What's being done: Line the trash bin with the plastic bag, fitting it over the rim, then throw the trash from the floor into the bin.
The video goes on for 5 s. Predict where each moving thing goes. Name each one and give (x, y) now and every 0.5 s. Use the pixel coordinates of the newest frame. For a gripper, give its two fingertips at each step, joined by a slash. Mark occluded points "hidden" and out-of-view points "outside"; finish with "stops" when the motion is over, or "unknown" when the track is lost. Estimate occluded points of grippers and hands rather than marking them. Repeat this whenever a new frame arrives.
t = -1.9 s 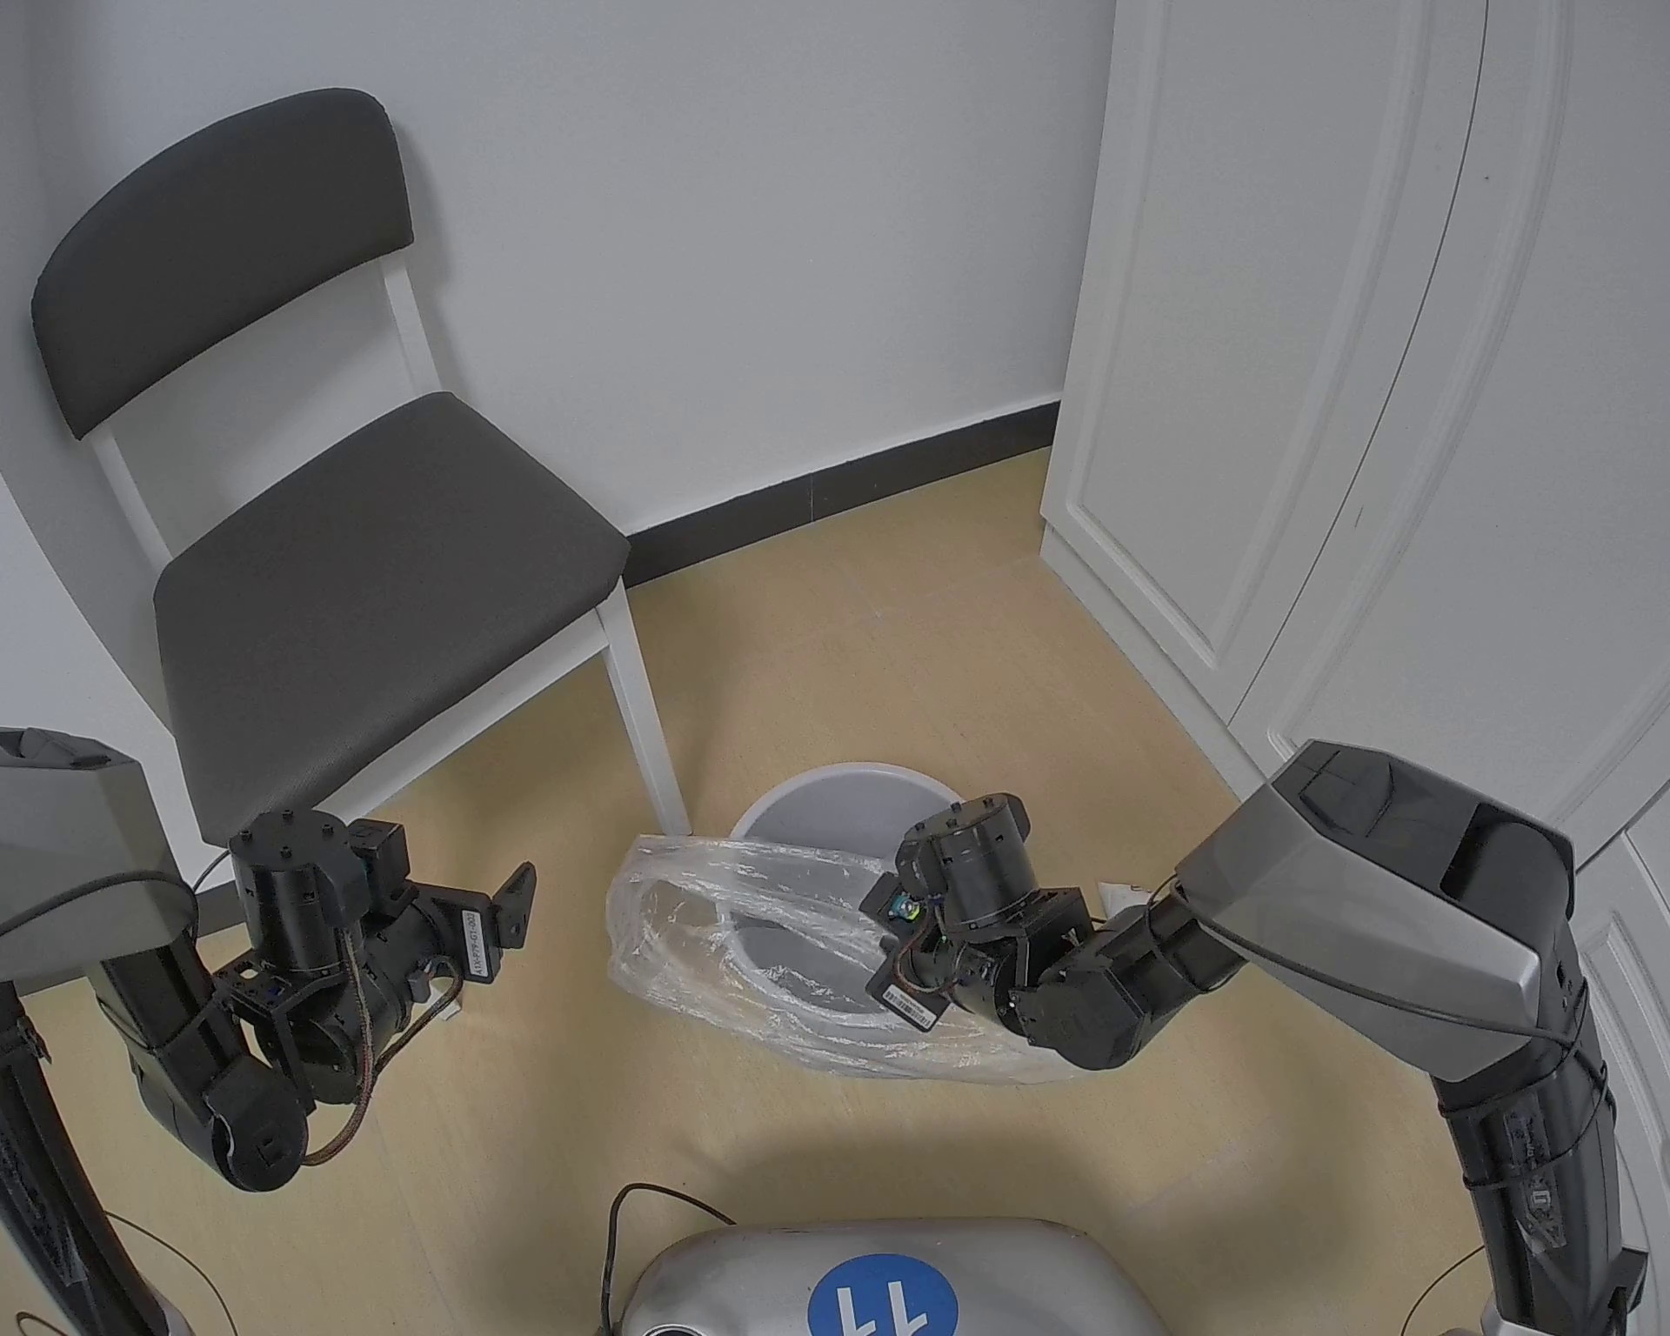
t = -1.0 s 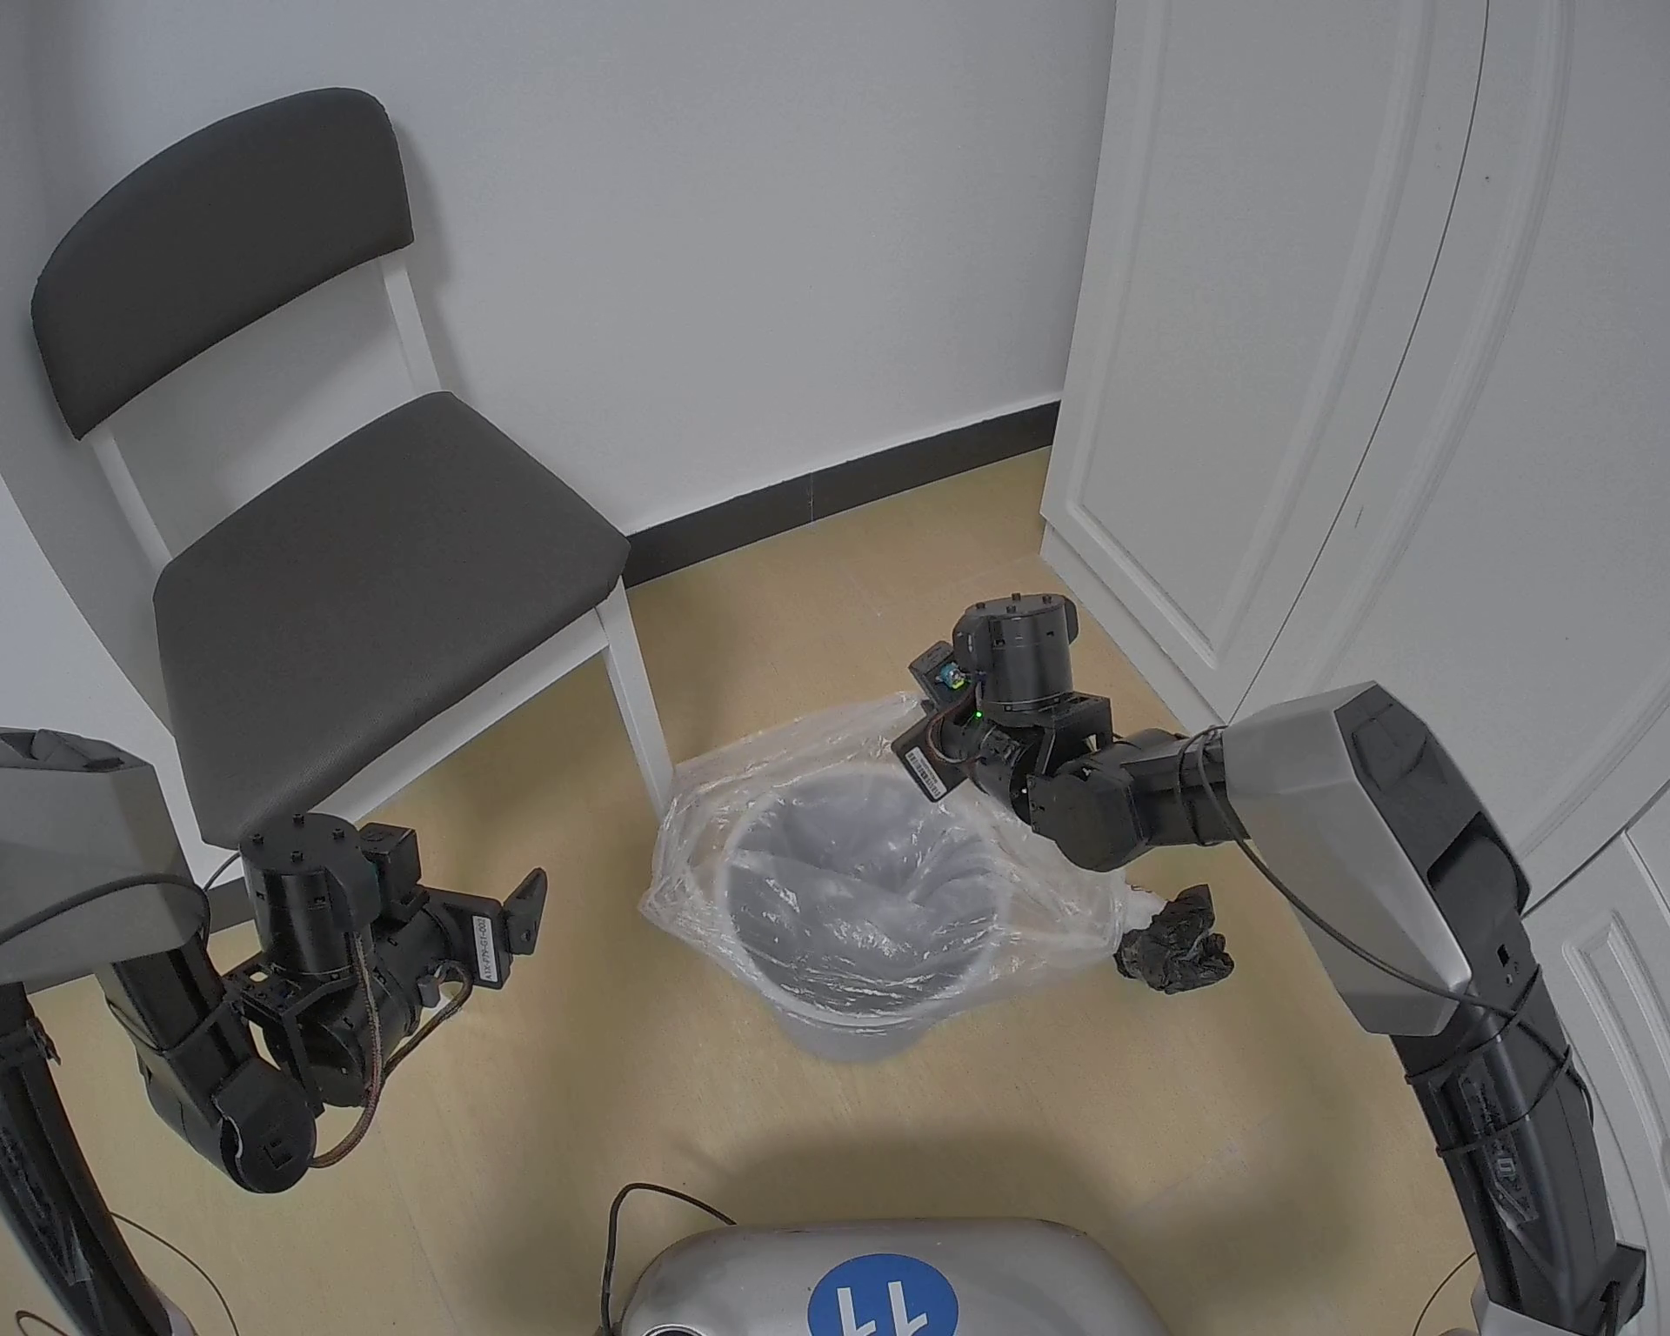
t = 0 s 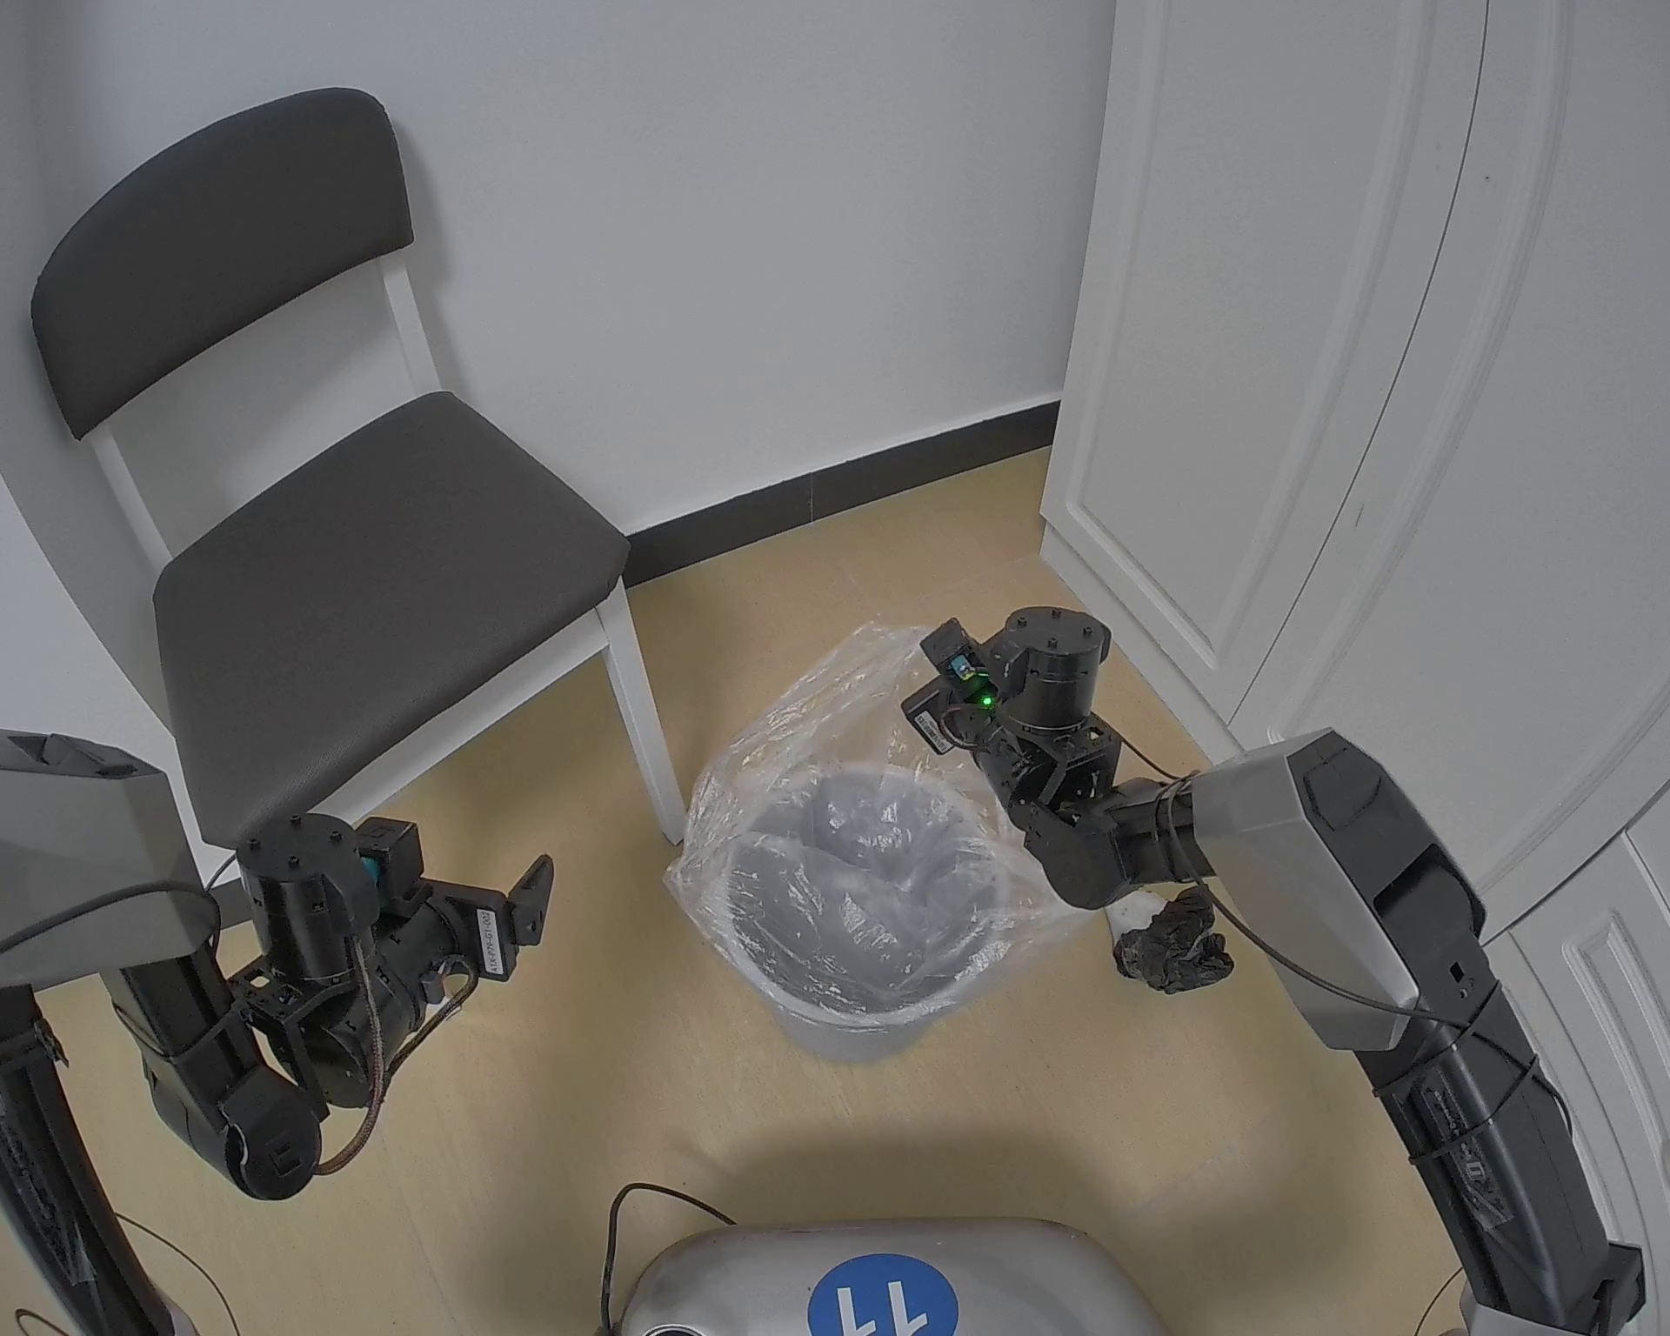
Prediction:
clear plastic bag: (874, 843) (862, 841) (848, 845) (859, 861) (861, 882) (861, 884) (863, 886) (864, 886) (861, 878) stops
robot's left gripper: (410, 844)/(542, 863) (432, 843)/(569, 869) (444, 848)/(582, 877) (464, 863)/(604, 896) (502, 890)/(643, 928) (594, 930)/(734, 969) (659, 921)/(791, 955) (607, 863)/(731, 878) (571, 824)/(689, 821) (571, 801)/(687, 790) (578, 793)/(691, 779)
robot's right gripper: (942, 634)/(947, 630) (943, 623)/(948, 620) (900, 647)/(911, 638) (830, 665)/(932, 593) (811, 788)/(916, 716) (905, 839)/(1022, 796) (992, 818)/(1106, 805) (992, 809)/(1099, 804) (1000, 745)/(1101, 759) (991, 726)/(1087, 745) (991, 730)/(1081, 753)

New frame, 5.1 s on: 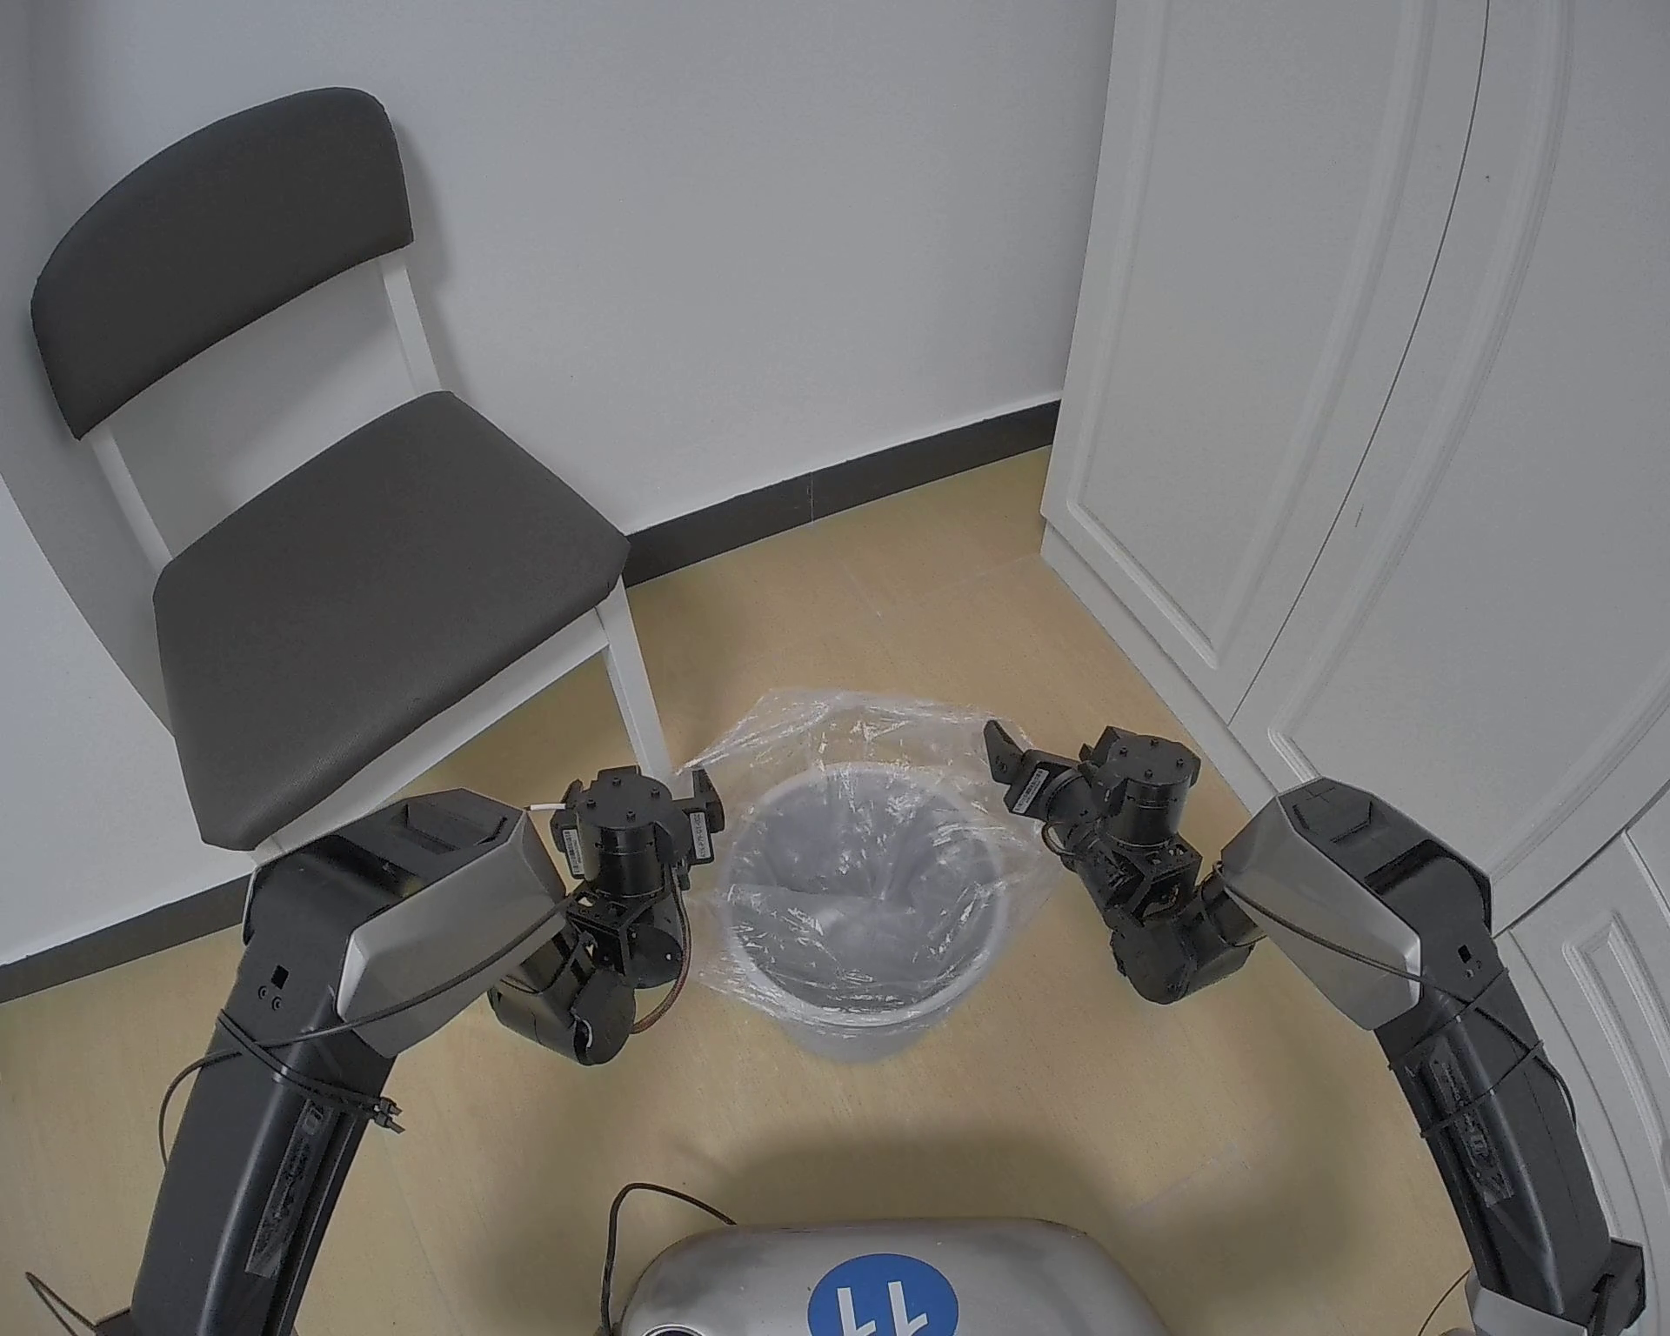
clear plastic bag: (859, 866) (859, 877) (856, 895) (852, 904) stops
robot's left gripper: (580, 790)/(692, 774) (577, 789)/(685, 771) (568, 808)/(674, 792) (555, 832)/(660, 818) (529, 857)/(637, 853) (528, 856)/(646, 865) (527, 833)/(653, 846) (551, 831)/(680, 843) (645, 873)/(780, 892) (689, 879)/(823, 904) (708, 869)/(838, 893)
robot's right gripper: (994, 726)/(1083, 750) (992, 746)/(1076, 771) (989, 766)/(1071, 795) (997, 797)/(1083, 825) (1013, 785)/(1101, 810) (1013, 807)/(1107, 821) (1039, 844)/(1137, 845) (1007, 864)/(1100, 874) (991, 829)/(1075, 847) (994, 781)/(1075, 809) (1024, 830)/(1123, 800)

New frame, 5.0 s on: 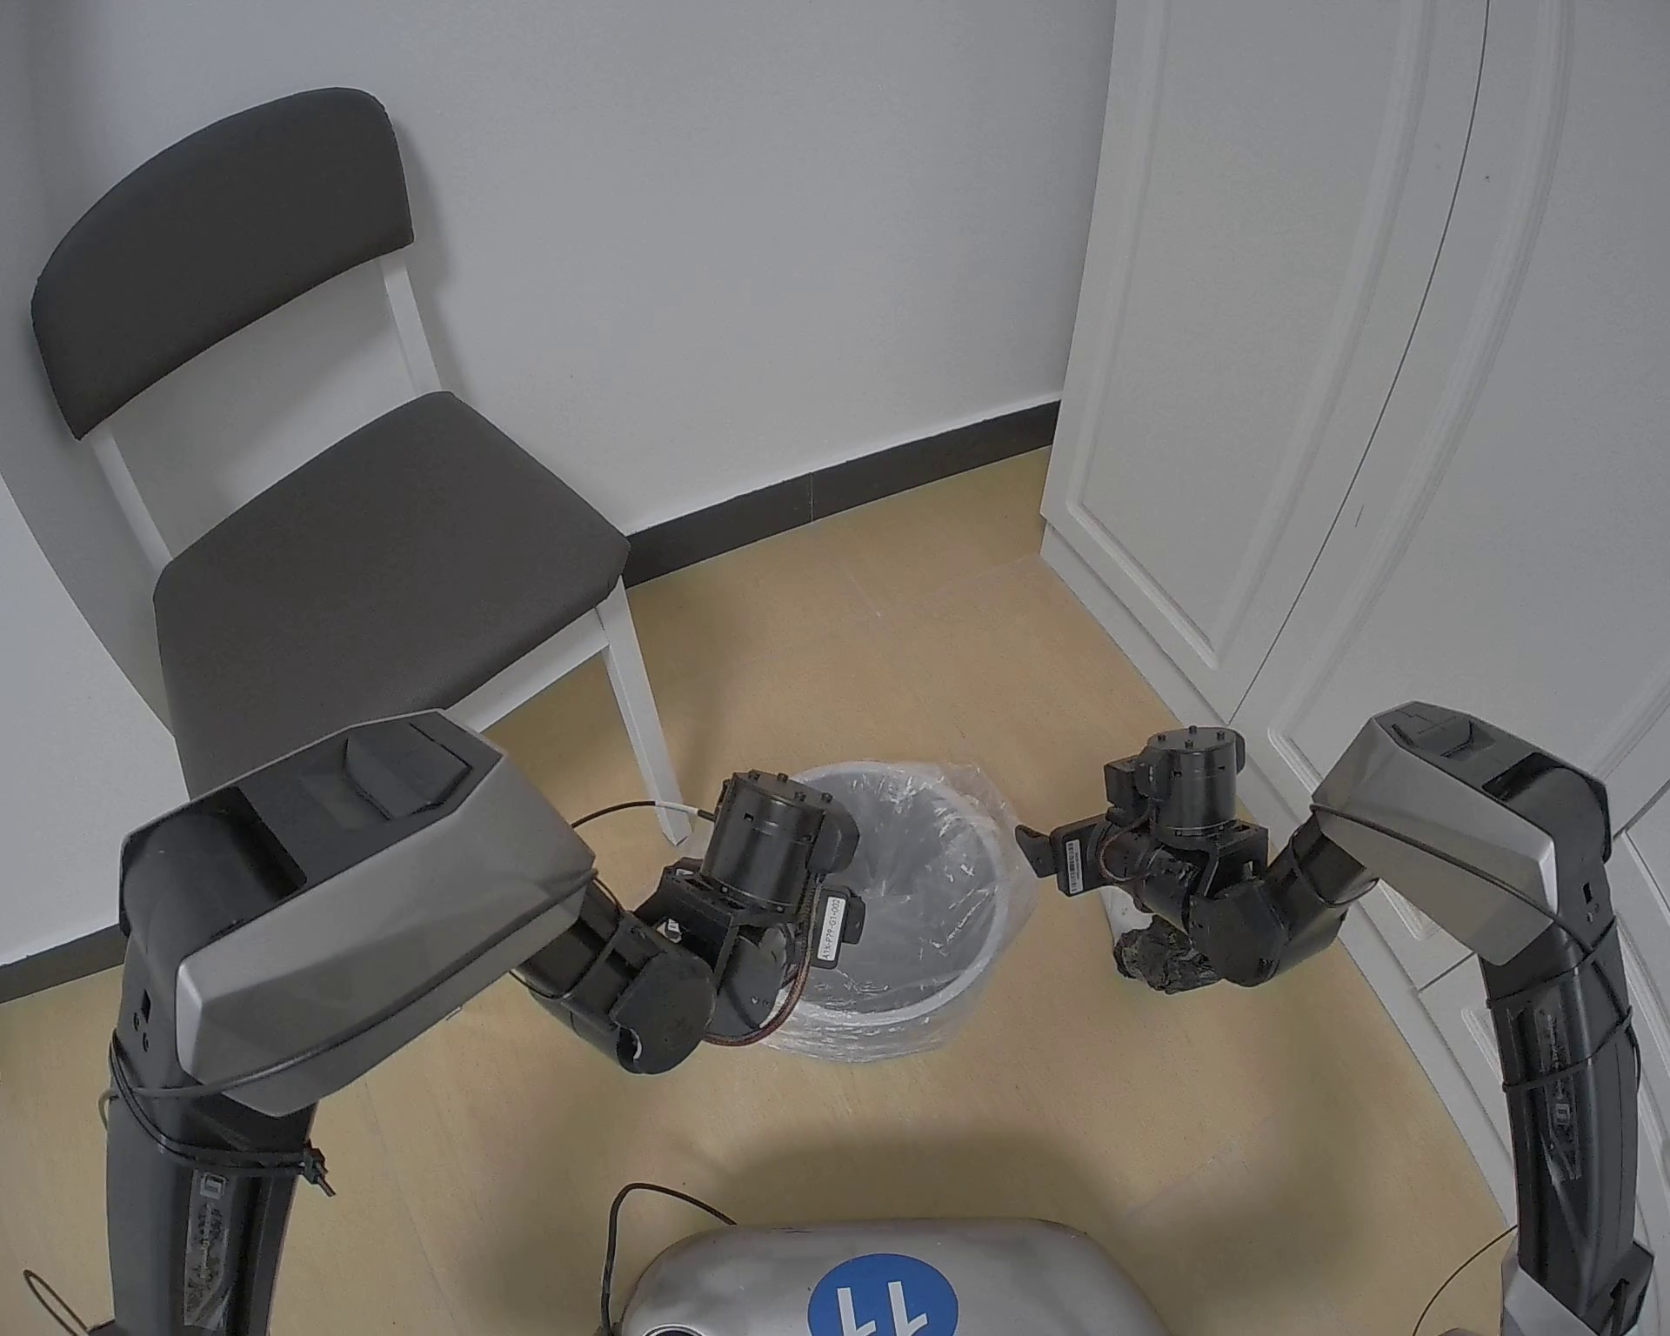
clear plastic bag: (851, 908) (851, 908) (851, 909) (850, 911) (847, 913) (842, 911) (841, 911) (840, 911) (840, 911) (843, 911) (899, 926)
gray round trash bin: (861, 908) (861, 908) (861, 908) (862, 908) (865, 907) (869, 903) (869, 903) (869, 903) (869, 903) (869, 903) (921, 918)
robot's left gripper: (708, 869)/(838, 893) (703, 869)/(823, 894) (658, 917)/(778, 945) (643, 972)/(771, 996) (633, 977)/(757, 999) (627, 973)/(744, 991) (624, 1004)/(744, 1018) (711, 927)/(855, 947) (722, 818)/(846, 847) (681, 831)/(787, 868) (787, 886)/(896, 929)
robot's right gripper: (1024, 830)/(1123, 800) (1003, 851)/(1109, 796) (1018, 826)/(1124, 772) (1025, 813)/(1132, 761) (1025, 815)/(1131, 763) (1024, 818)/(1130, 767) (1021, 830)/(1125, 777) (1024, 829)/(1130, 772) (1102, 862)/(1210, 809) (1186, 924)/(1296, 879) (1212, 894)/(1320, 852)

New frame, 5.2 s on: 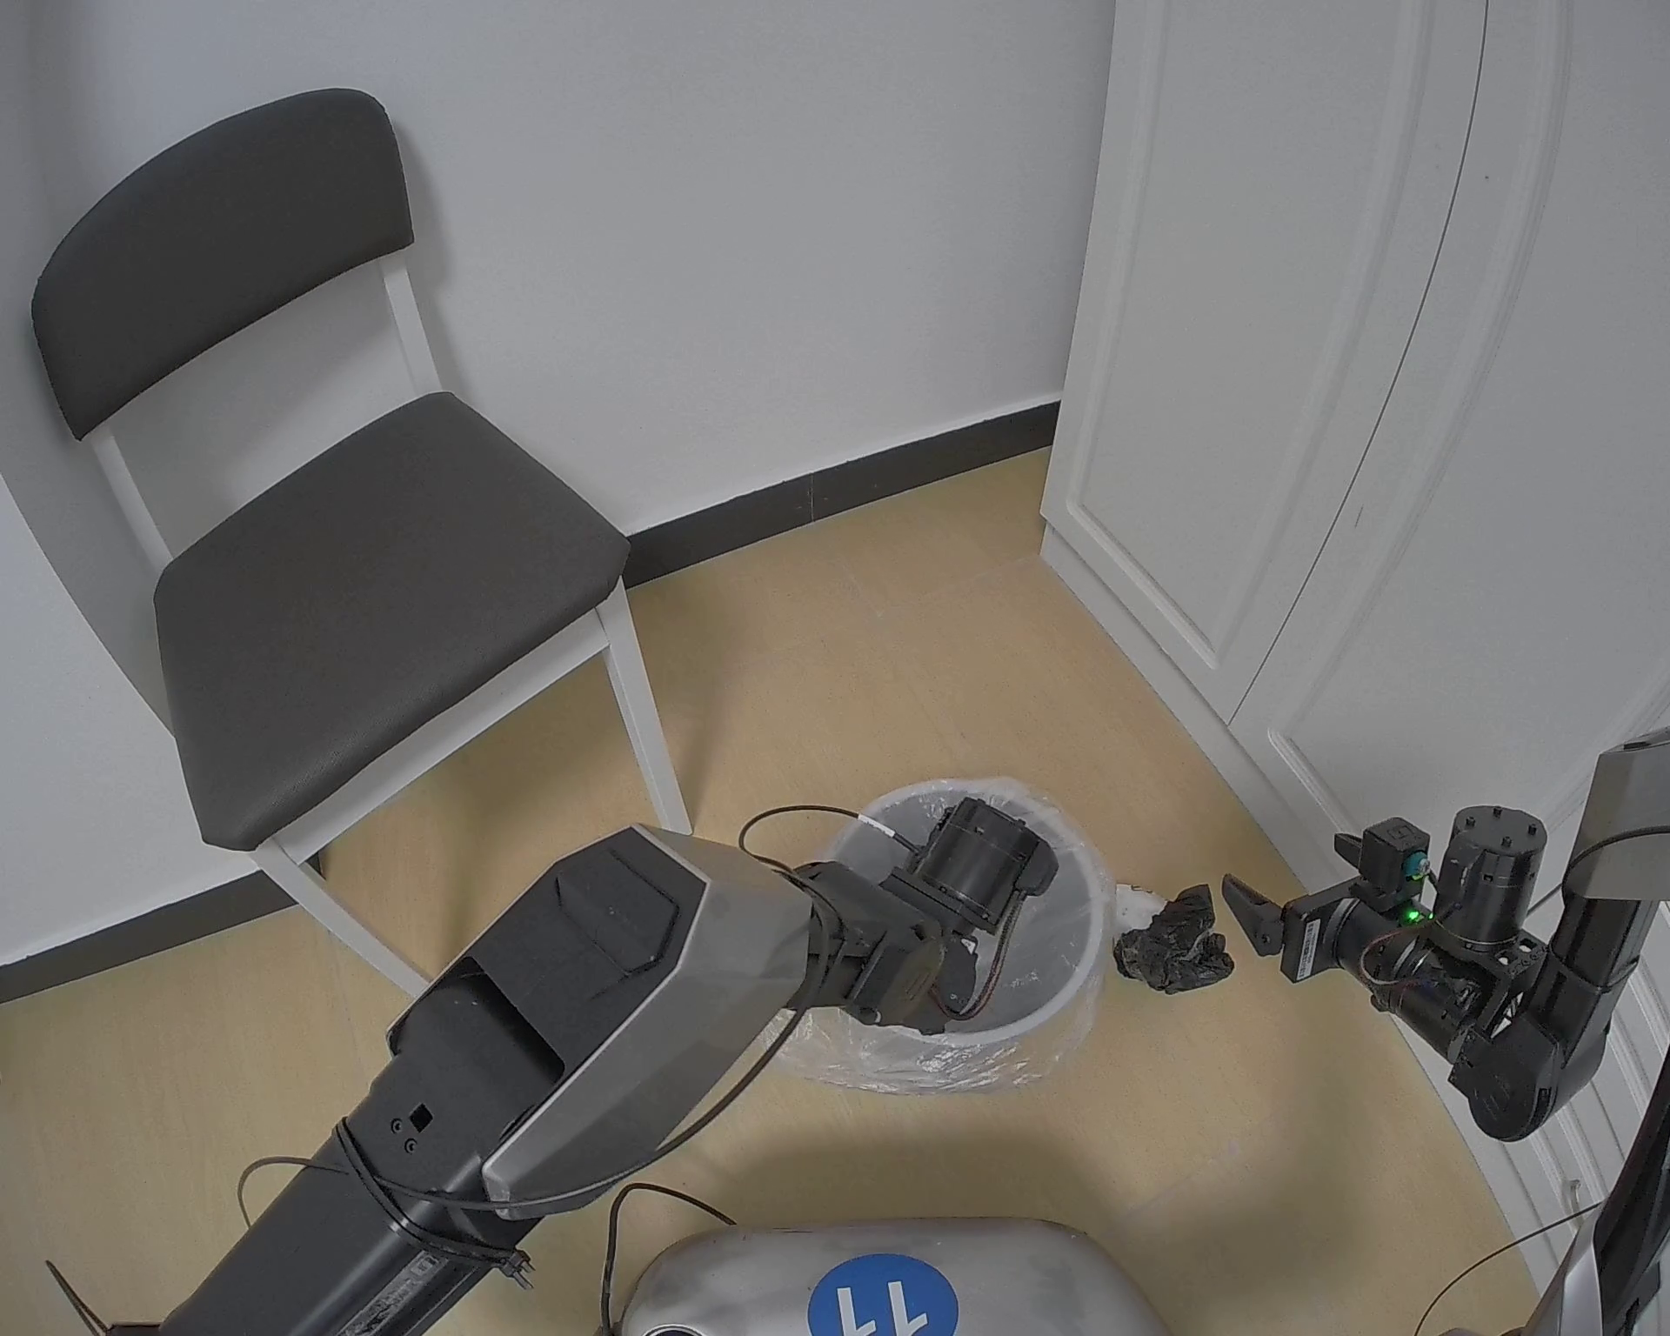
robot's left gripper: (816, 902)/(927, 946) (824, 877)/(941, 919) (892, 916)/(1007, 962) (869, 847)/(987, 885) (829, 822)/(935, 871) (907, 855)/(999, 921) (936, 916)/(1042, 968) (994, 958)/(1107, 1006) (1023, 976)/(1140, 1013) (1029, 1027)/(1141, 1064) (1094, 1050)/(1213, 1088)
robot's right gripper: (1230, 881)/(1336, 842) (1236, 874)/(1341, 837) (1235, 875)/(1340, 838) (1236, 876)/(1341, 839) (1234, 884)/(1338, 847) (1229, 893)/(1332, 856) (1232, 896)/(1335, 859) (1232, 905)/(1334, 866) (1232, 907)/(1335, 868) (1227, 915)/(1329, 875) (1225, 920)/(1327, 879)

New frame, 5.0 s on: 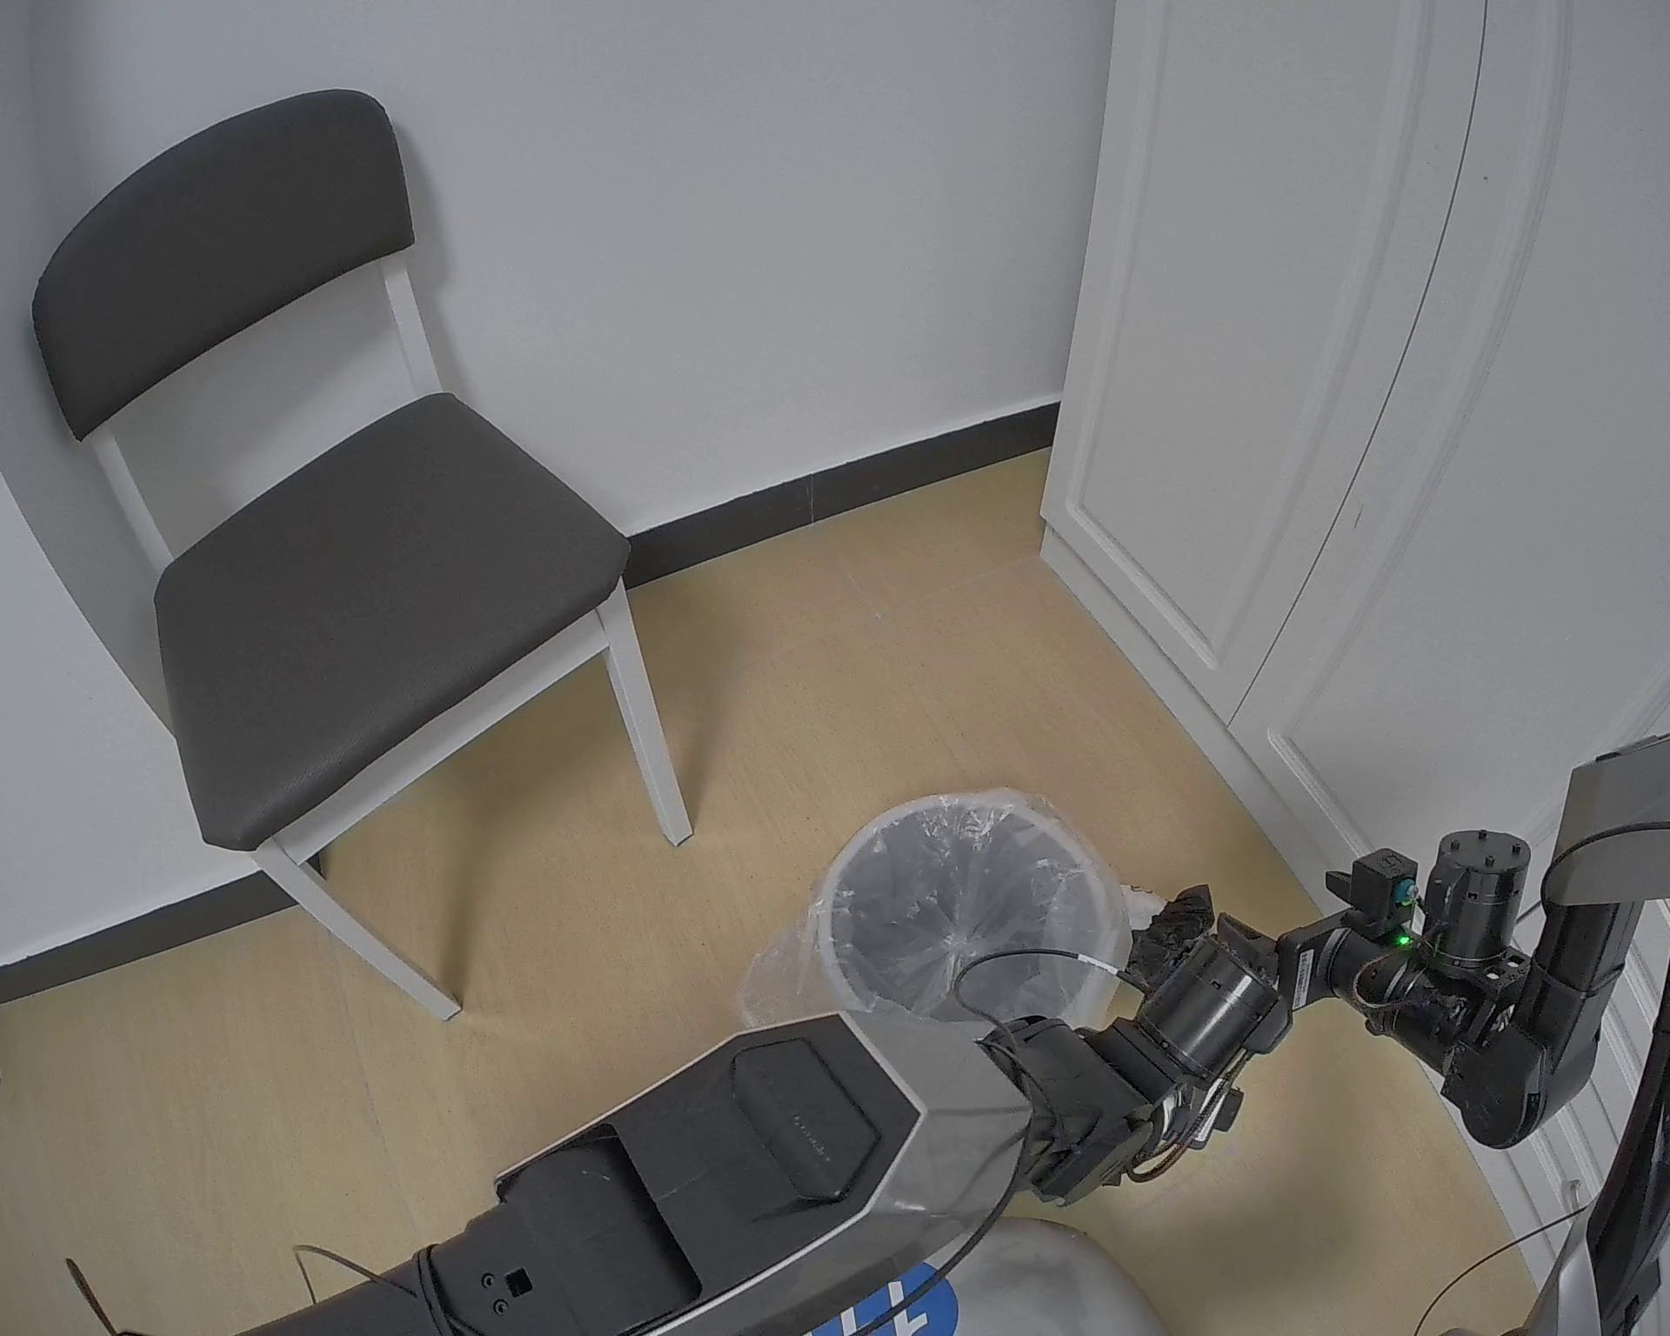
clear plastic bag: (947, 945) (947, 945) (947, 945) (948, 945) (949, 945) (951, 947) (952, 950) (952, 948) (952, 947) (937, 955) (901, 976)
gray round trash bin: (965, 942) (964, 942) (963, 942) (965, 942) (967, 942) (968, 943) (968, 943) (968, 942) (968, 942) (952, 950) (918, 969)
robot's left gripper: (1094, 1050)/(1213, 1088) (1035, 999)/(1156, 1028) (1006, 1015)/(1121, 1047) (1066, 1040)/(1182, 1078) (1062, 1053)/(1176, 1092) (1056, 1065)/(1172, 1100) (1079, 1062)/(1210, 1076) (1040, 1100)/(1162, 1126) (1089, 1083)/(1234, 1102) (1018, 979)/(1165, 982) (955, 948)/(1085, 955)
robot's right gripper: (1225, 920)/(1327, 879) (1227, 920)/(1328, 880) (1224, 928)/(1325, 890) (1223, 931)/(1324, 892) (1221, 938)/(1321, 899) (1213, 939)/(1311, 909) (1165, 966)/(1260, 954) (1154, 942)/(1247, 935) (1143, 863)/(1234, 863) (1093, 858)/(1183, 859) (1047, 914)/(1142, 906)

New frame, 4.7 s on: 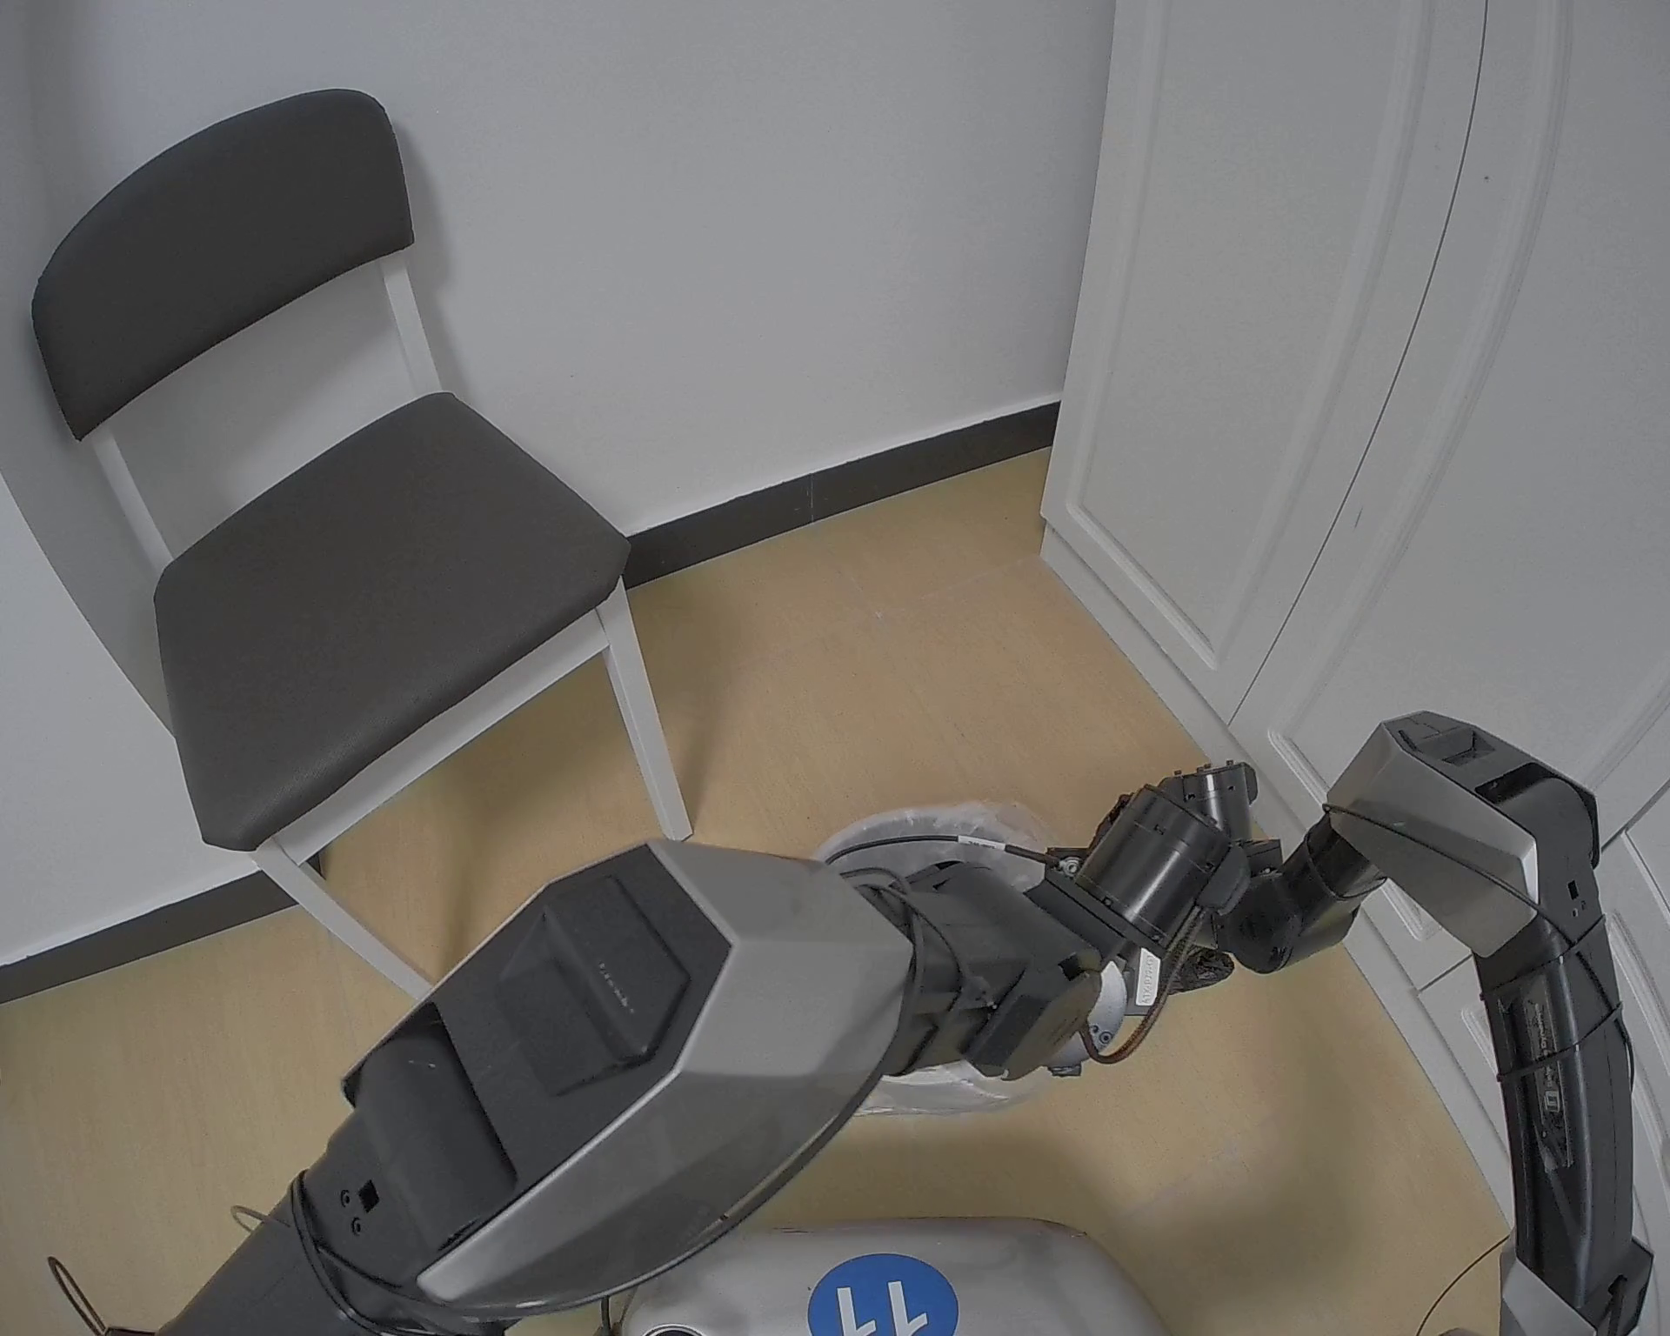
clear plastic bag: (926, 960) (891, 982) stops
gray round trash bin: (942, 955) (911, 973) stops
robot's left gripper: (998, 952)/(1138, 955) (932, 954)/(1058, 962) (952, 988)/(1074, 1003) (1034, 1027)/(1158, 1048) (1058, 1069)/(1178, 1095) (1056, 1083)/(1174, 1109) (1034, 1061)/(1157, 1079) (1030, 1041)/(1165, 1051) (885, 995)/(1037, 1002) (658, 893)/(823, 884) (512, 819)/(674, 783)
robot's right gripper: (1063, 893)/(1156, 888) (1063, 917)/(1159, 909) (1130, 880)/(1225, 878) (1175, 845)/(1268, 848) (1175, 846)/(1268, 849) (1177, 847)/(1270, 851) (1181, 842)/(1274, 847) (1179, 828)/(1271, 834) (1101, 837)/(1203, 837) (996, 919)/(1109, 900) (1011, 962)/(1120, 937)

